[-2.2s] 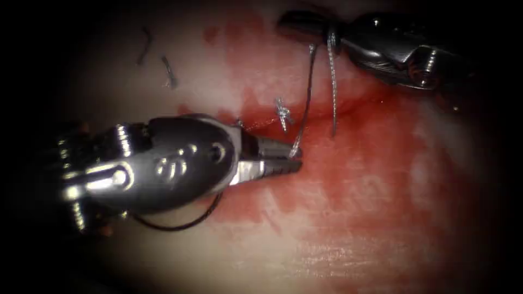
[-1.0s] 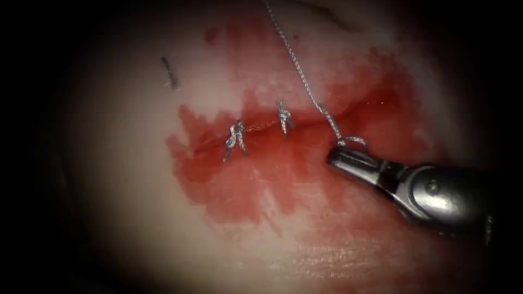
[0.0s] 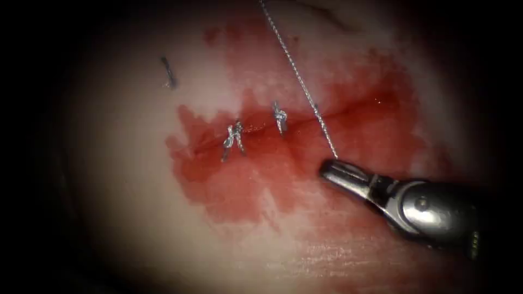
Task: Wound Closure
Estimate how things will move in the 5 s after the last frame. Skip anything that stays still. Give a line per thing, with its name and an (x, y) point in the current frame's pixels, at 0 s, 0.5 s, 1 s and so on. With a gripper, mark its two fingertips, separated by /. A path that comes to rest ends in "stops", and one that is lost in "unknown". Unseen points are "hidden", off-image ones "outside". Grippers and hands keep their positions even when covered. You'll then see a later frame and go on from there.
curved suture needle: hidden hidden (100, 69) (116, 163) (188, 268) (203, 249) (249, 253) (253, 255) (257, 258) (261, 260) (259, 278)
braided suture thread: (301, 82) (314, 80) (294, 92) (269, 85) (302, 106) (325, 94) (323, 82) (327, 90) (331, 98) (335, 106) (335, 116)
left gripper: outside outside outside (166, 124)/(168, 147) (264, 202)/(264, 220) (321, 133)/(322, 145) (320, 90)/(323, 101) (318, 95)/(320, 107) (315, 100)/(316, 112) (312, 105)/(313, 118) (298, 167)/(299, 178)
right gripper: (324, 164)/(320, 172) (347, 158)/(343, 167) (378, 151)/(374, 209) (293, 125)/(290, 164) (227, 63)/(227, 78) (311, 46)/(317, 60) (345, 103)/(355, 114) (345, 124)/(355, 133) (345, 144)/(355, 151) (346, 165)/(355, 170) (344, 174)/(354, 182)

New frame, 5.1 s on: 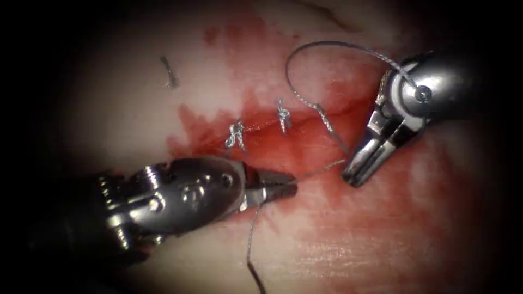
curved suture needle: (258, 282) hidden hidden hidden hidden hidden hidden (159, 225) (169, 231) (184, 241) (198, 254)
braided suture thread: (335, 118) (328, 154) (323, 171) (315, 175) (307, 179) (302, 177) (311, 158) (319, 138) (337, 131) (361, 131) (373, 127)
left gripper: (295, 179)/(296, 190) (306, 284)/(306, 293) outside outside outside outside outside (225, 77)/(227, 96) (250, 93)/(253, 110) (293, 120)/(295, 134) (324, 146)/(326, 157)
right gripper: (344, 176)/(354, 185) (330, 101)/(336, 109) (313, 97)/(320, 108) (310, 86)/(316, 96) (307, 74)/(312, 84) (304, 69)/(309, 81) (306, 87)/(310, 108) (307, 105)/(311, 135) (312, 101)/(314, 135) (319, 82)/(319, 116) (321, 59)/(318, 93)

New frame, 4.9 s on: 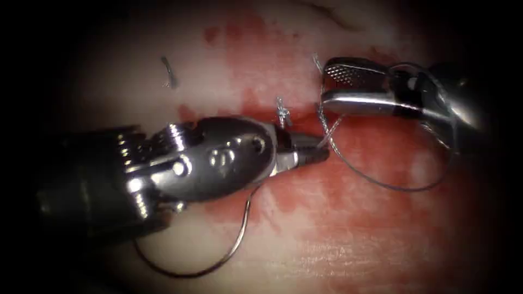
curved suture needle: (196, 249) (205, 264) (207, 263) (203, 258) (146, 172) (115, 77) hidden hidden hidden hidden hidden
braided suture thread: (380, 131) (355, 114) (347, 107) (345, 110) (301, 100) (293, 80) (293, 71) (291, 66) (291, 69) (291, 83) (303, 83)
short suture end piece: (317, 60) (317, 60) (317, 60) hidden hidden hidden hidden hidden hidden (352, 154) (352, 154)
left gripper: (327, 142)/(328, 154) (320, 153)/(321, 166) (313, 149)/(314, 162) (294, 136)/(295, 149) (219, 35)/(220, 45) outside outside outside outside outside outside
right gripper: (325, 66)/(323, 100) (311, 39)/(302, 76) (308, 37)/(297, 71) (306, 51)/(303, 64) (309, 88)/(307, 96) (322, 122)/(320, 132) (324, 128)/(322, 138) (323, 127)/(321, 137) (333, 126)/(330, 145) (344, 104)/(339, 164) (307, 65)/(301, 123)

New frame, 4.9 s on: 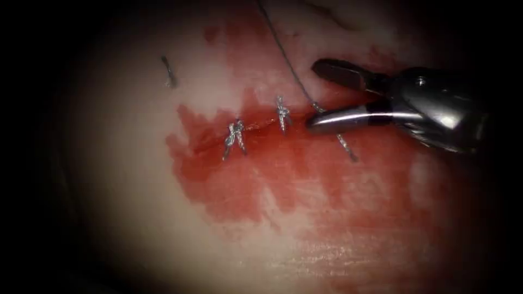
curved suture needle: hidden (121, 41) (117, 42) (117, 45) (142, 48) (206, 60) (234, 82) (221, 91) stops
braided suture thread: (302, 83) (304, 83) (302, 83) (302, 83) hidden hidden (235, 6) (233, 9) stops
frayed suture scrap: (169, 73) (169, 73) (169, 73) (169, 73) (169, 73) (169, 73) (152, 102) (140, 123) stops
left gripper: outside outside outside outside outside outside outside outside (256, 28)/(270, 100) (311, 113)/(320, 176) (350, 158)/(357, 208)
right gripper: (313, 65)/(307, 124) (285, 65)/(278, 121) (260, 69)/(252, 122) (257, 72)/(250, 123) (298, 64)/(294, 118) (376, 80)/(377, 134) (425, 109)/(428, 164) (416, 119)/(418, 176) (411, 122)/(413, 180) (421, 121)/(424, 181) (424, 120)/(426, 180)

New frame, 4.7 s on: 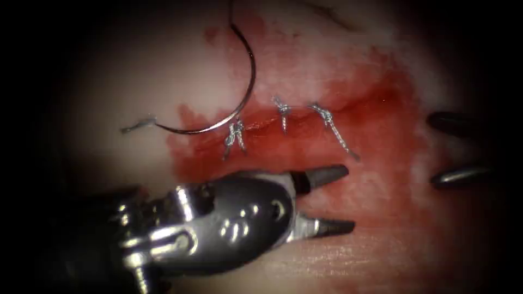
short suture end piece: (352, 154) (350, 156) (344, 151) (335, 135) (330, 129) (328, 128) (328, 128) (327, 126) (331, 128) (299, 104) (238, 82)
left gripper: (347, 170)/(354, 226) (352, 149)/(359, 195) (350, 134)/(356, 167) (337, 127)/(340, 144) (330, 124)/(332, 134) (327, 123)/(329, 134) (327, 124)/(328, 135) (325, 122)/(327, 133) (329, 124)/(331, 134) (295, 103)/(297, 114) (236, 81)/(237, 90)
right gripper: (427, 120)/(431, 181) (421, 120)/(423, 180) (412, 118)/(412, 178) (397, 115)/(399, 177) (360, 110)/(362, 172) (310, 102)/(311, 164) (281, 97)/(282, 161) (266, 100)/(268, 163) (273, 109)/(275, 137) (291, 87)/(288, 146) (306, 78)/(301, 148)

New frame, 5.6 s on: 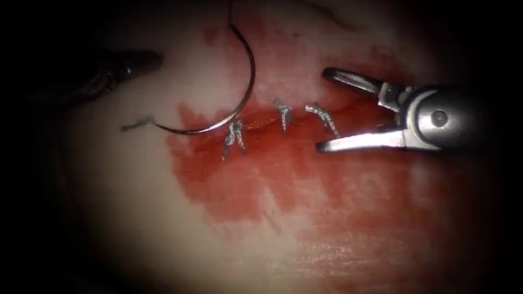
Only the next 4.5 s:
curved suture needle: (221, 91) (221, 91) (221, 91) (221, 91) (221, 91) (210, 89) (235, 89) (273, 103) (266, 128) (270, 131)
braided suture thread: (231, 11) (231, 11) (231, 11) (231, 11) (231, 11) (206, 8) (232, 4) (290, 8) (295, 22) (302, 24)
frayed suture scrap: (139, 125) (139, 125) (139, 125) (139, 125) hidden hidden hidden hidden (142, 143) (142, 143)
left gripper: (161, 56)/(161, 62) outside (160, 105)/(172, 154) (169, 107)/(181, 153) (181, 112)/(191, 155) (185, 120)/(190, 146) (205, 124)/(205, 138) (227, 134)/(223, 148) (220, 155)/(216, 170) (222, 157)/(218, 171)
right gripper: (323, 73)/(317, 147) (321, 74)/(315, 149) (322, 75)/(316, 149) (318, 76)/(312, 151) (312, 78)/(307, 153) (311, 79)/(306, 154) (334, 88)/(331, 164) (364, 93)/(365, 165) (337, 66)/(339, 124) (306, 66)/(305, 117)

